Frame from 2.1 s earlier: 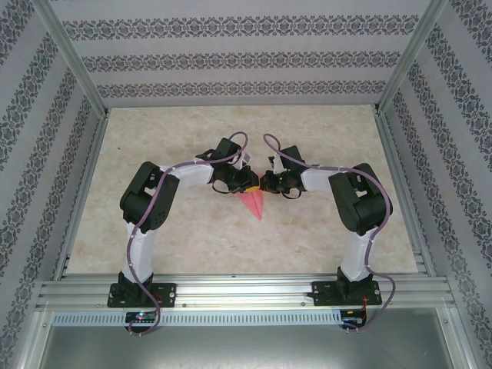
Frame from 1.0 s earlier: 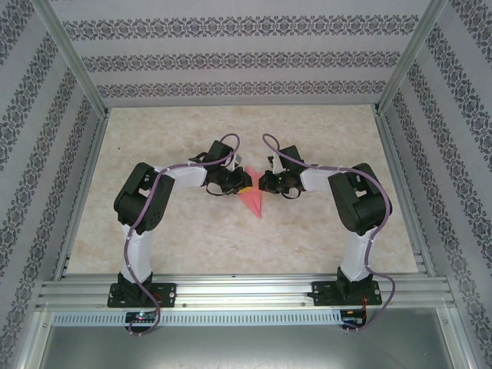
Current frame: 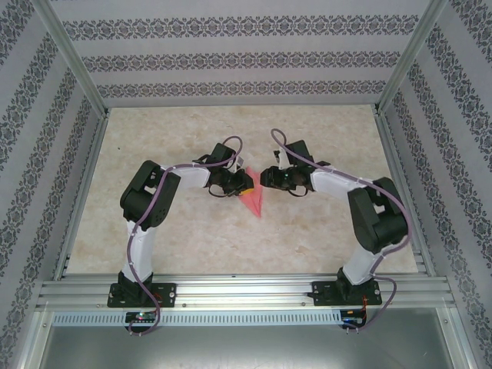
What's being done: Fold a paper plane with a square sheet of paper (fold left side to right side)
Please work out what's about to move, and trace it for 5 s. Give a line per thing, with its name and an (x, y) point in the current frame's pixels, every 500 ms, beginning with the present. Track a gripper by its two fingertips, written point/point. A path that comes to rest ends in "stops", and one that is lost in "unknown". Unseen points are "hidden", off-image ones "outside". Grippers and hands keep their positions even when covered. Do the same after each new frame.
robot's right gripper: (260, 182)/(268, 184) (251, 209)/(255, 210) (253, 207)/(259, 208) (247, 208)/(252, 209) (249, 209)/(254, 210) (252, 212)/(256, 213) (256, 215)/(257, 215) (258, 220)/(259, 220) (263, 218)/(265, 218) (253, 206)/(255, 207) (255, 209)/(257, 210)

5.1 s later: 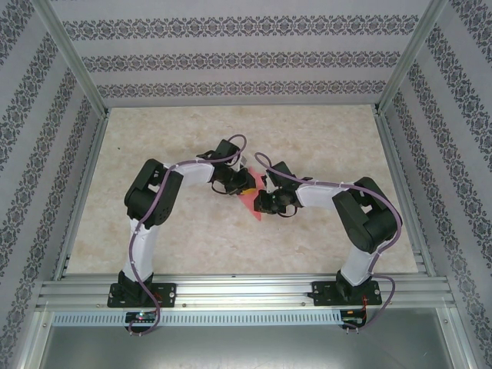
robot's left gripper: (251, 190)/(254, 188) (252, 184)/(256, 182) (246, 167)/(249, 165) (238, 162)/(242, 159) (254, 185)/(257, 184) (253, 184)/(257, 182) (253, 183)/(257, 182) (253, 183)/(257, 182) (254, 184)/(257, 182) (253, 182)/(258, 180) (250, 172)/(256, 169)
robot's right gripper: (255, 210)/(257, 210) (256, 210)/(257, 210) (256, 210)/(257, 210) (259, 210)/(260, 211) (259, 211)/(261, 211) (263, 208)/(265, 209) (253, 200)/(255, 201) (257, 204)/(259, 205) (259, 209)/(261, 209) (258, 207)/(262, 208) (268, 208)/(272, 209)

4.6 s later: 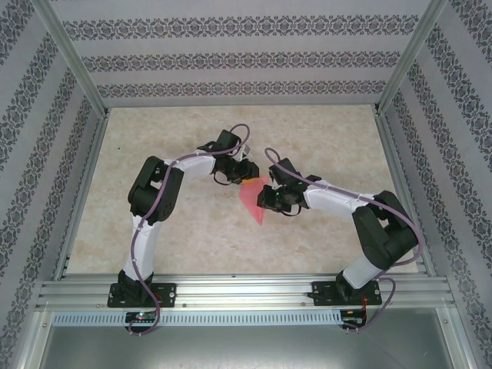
robot's left gripper: (252, 180)/(258, 177) (250, 175)/(255, 173) (266, 193)/(270, 192) (260, 192)/(264, 191) (260, 193)/(264, 192) (259, 193)/(263, 191) (259, 193)/(262, 192) (258, 184)/(264, 182) (244, 173)/(252, 169) (249, 187)/(257, 182) (257, 183)/(260, 181)
robot's right gripper: (259, 204)/(264, 206) (270, 208)/(273, 209) (273, 207)/(276, 208) (262, 213)/(264, 214) (253, 212)/(254, 213) (254, 215)/(255, 215) (258, 221)/(259, 221) (264, 226)/(266, 227) (263, 190)/(271, 192) (264, 192)/(272, 194) (268, 192)/(276, 195)

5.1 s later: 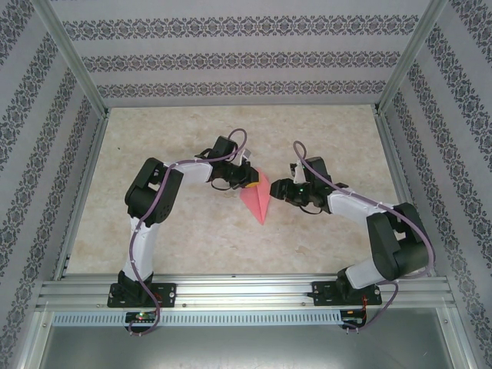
pink folded paper: (256, 195) (259, 171) (263, 158) (264, 159) (265, 163) (268, 167) (269, 168) (262, 183) (260, 187) stops
robot's left gripper: (259, 182)/(260, 181) (262, 154)/(262, 154) (265, 143)/(265, 143) (265, 146)/(265, 146) (265, 147)/(265, 146) (258, 152)/(264, 147) (210, 146)/(224, 141) (171, 164)/(191, 155) (169, 167)/(190, 158) (192, 173)/(209, 165) (237, 188)/(249, 182)
robot's right gripper: (270, 192)/(279, 196) (270, 175)/(281, 184) (260, 176)/(265, 182) (260, 169)/(262, 174) (262, 170)/(263, 173) (265, 178)/(265, 178) (267, 182)/(268, 182) (271, 191)/(272, 190) (261, 198)/(267, 192) (254, 198)/(275, 191) (280, 186)/(300, 190)

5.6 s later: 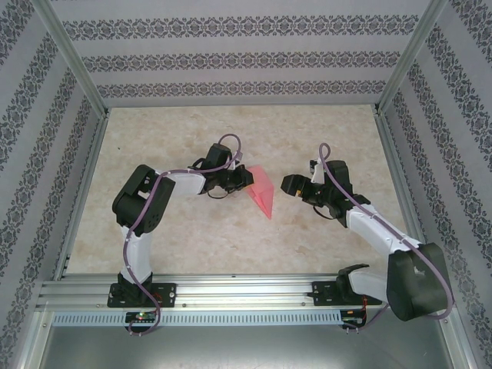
pink folded paper: (261, 190) (261, 191) (261, 193) (261, 196) (259, 198) (258, 199) (259, 200) (258, 199) (256, 200) (252, 200) (249, 199)
robot's left gripper: (253, 182)/(254, 182) (253, 185)/(253, 184) (253, 186)/(254, 186) (253, 188)/(253, 188) (250, 189)/(253, 189) (228, 181)/(237, 183) (247, 209)/(257, 215) (248, 212)/(260, 220) (246, 213)/(257, 220) (245, 212)/(252, 217) (248, 214)/(250, 215)
robot's right gripper: (281, 183)/(294, 190) (275, 180)/(285, 186) (270, 181)/(275, 183) (268, 183)/(271, 184) (270, 185)/(270, 185) (268, 187)/(268, 187) (269, 189)/(270, 189) (268, 187)/(268, 187) (266, 190)/(266, 190) (261, 187)/(263, 189) (271, 186)/(277, 191)

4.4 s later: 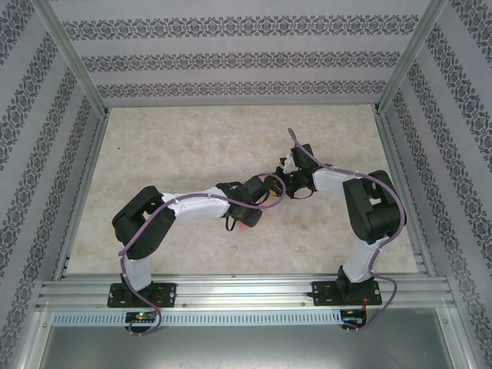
robot's left gripper: (244, 212)/(253, 218) (247, 213)/(250, 215) (249, 209)/(249, 209) (253, 206)/(253, 206) (253, 205)/(253, 205) (253, 206)/(254, 206) (251, 203)/(254, 202) (243, 187)/(248, 184) (247, 189)/(252, 186) (248, 190)/(252, 188) (251, 189)/(252, 189)
robot's right gripper: (262, 188)/(263, 189) (269, 185)/(274, 189) (272, 194)/(280, 201) (259, 197)/(267, 203) (254, 195)/(260, 200) stops

